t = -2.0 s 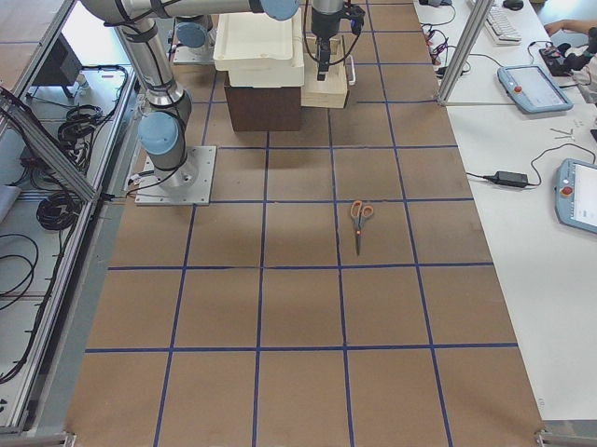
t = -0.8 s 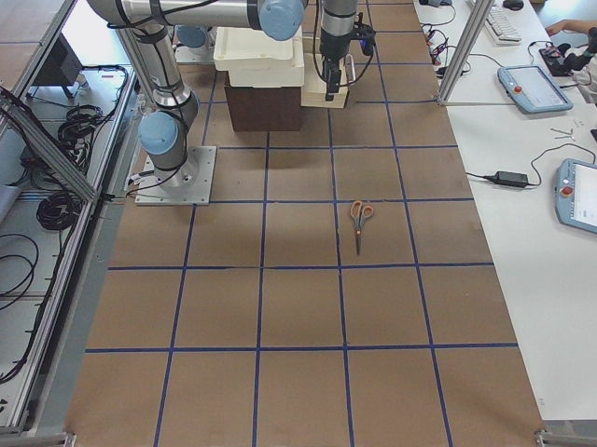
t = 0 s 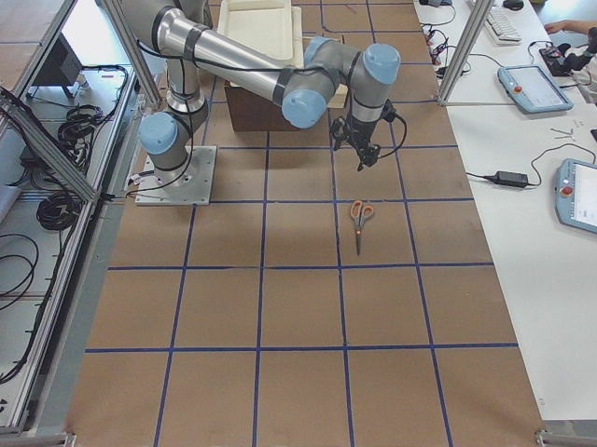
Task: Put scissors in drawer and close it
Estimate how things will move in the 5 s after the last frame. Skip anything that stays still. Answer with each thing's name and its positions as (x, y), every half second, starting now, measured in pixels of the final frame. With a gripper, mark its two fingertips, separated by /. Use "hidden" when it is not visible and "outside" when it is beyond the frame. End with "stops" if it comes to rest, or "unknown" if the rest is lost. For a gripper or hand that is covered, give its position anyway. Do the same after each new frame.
orange-handled scissors: (361, 223) (361, 223) (361, 223) (361, 223) (361, 223) (361, 223) (361, 223) (361, 223) (366, 212) (371, 181) (374, 133)
robot's right gripper: (338, 151)/(360, 170) (344, 198)/(370, 209) (341, 219)/(367, 225) (343, 223)/(369, 228) (344, 221)/(370, 224) (352, 225)/(377, 227) (347, 222)/(370, 226) (352, 225)/(365, 227) (357, 220)/(367, 222) (366, 191)/(378, 193) (371, 138)/(383, 140)

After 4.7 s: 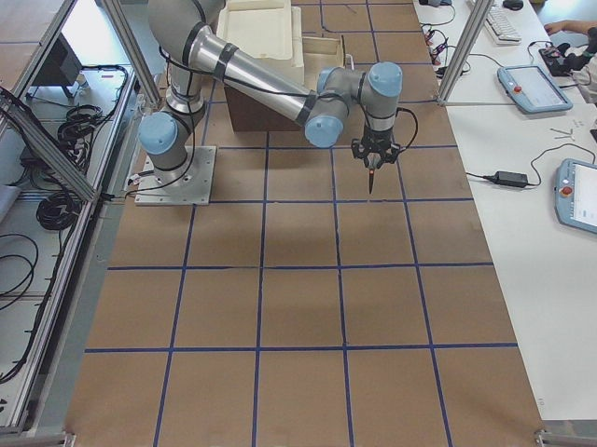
orange-handled scissors: (373, 162) (375, 109) (370, 86) (364, 71) (357, 62) (351, 54) (343, 56) (336, 58) (331, 62) (329, 66) (328, 71)
robot's right gripper: (368, 168)/(379, 169) (370, 117)/(381, 118) (363, 90)/(374, 90) (357, 73)/(367, 72) (349, 65)/(359, 64) (338, 59)/(347, 59) (333, 60)/(342, 60) (328, 63)/(337, 63) (326, 65)/(335, 65) (322, 62)/(331, 63) (319, 59)/(333, 60)

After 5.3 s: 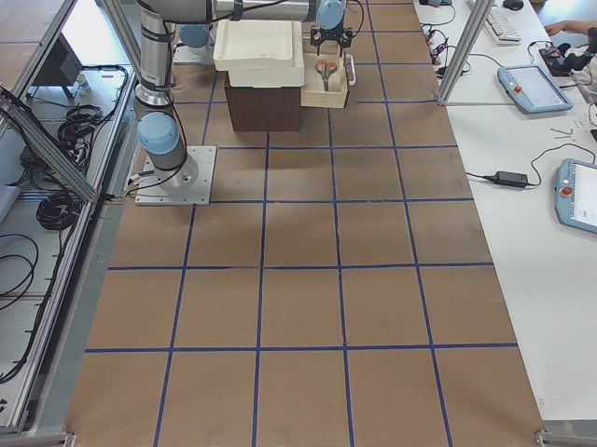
robot's right gripper: (324, 51)/(344, 53) (335, 47)/(360, 53) (338, 56)/(354, 70) (331, 53)/(338, 70) (325, 47)/(327, 65) (324, 48)/(325, 67) (327, 52)/(329, 71) (331, 49)/(331, 68) (333, 46)/(334, 65) (339, 48)/(337, 67) (339, 48)/(338, 67)

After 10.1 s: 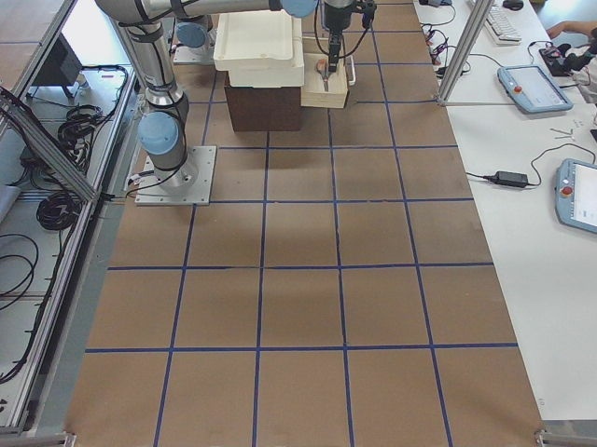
orange-handled scissors: (326, 74) (326, 74) (326, 74) (326, 74) (326, 74) (326, 74) (326, 73) (323, 72) (319, 71) (315, 69) (309, 69)
wooden drawer with white handle: (326, 73) (326, 73) (326, 73) (326, 73) (326, 73) (326, 73) (326, 72) (324, 71) (320, 70) (316, 69) (310, 69)
robot's left gripper: outside outside/(344, 2) (359, 15)/(360, 24) (365, 22)/(366, 31) (358, 36)/(359, 45) (353, 35)/(353, 45) (348, 31)/(348, 42) (343, 31)/(343, 41) (338, 31)/(338, 41) (332, 28)/(333, 38) (326, 30)/(327, 40)

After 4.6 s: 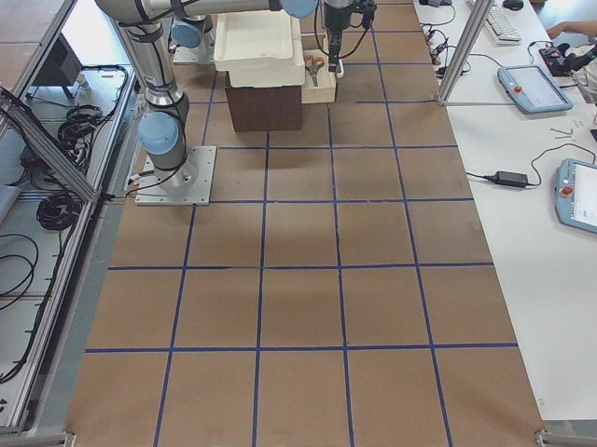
orange-handled scissors: (314, 69) (308, 69) (302, 70) hidden hidden hidden hidden hidden hidden hidden hidden
wooden drawer with white handle: (315, 69) (309, 69) (303, 70) (300, 70) (297, 70) (293, 70) (290, 71) stops
robot's left gripper: (331, 28)/(332, 38) (326, 31)/(326, 41) (320, 30)/(320, 40) (316, 30)/(316, 40) (312, 29)/(313, 39) (308, 28)/(308, 39) (306, 29)/(307, 39) (306, 29)/(307, 39) (320, 26)/(321, 36) (331, 19)/(331, 29) (331, 17)/(332, 27)

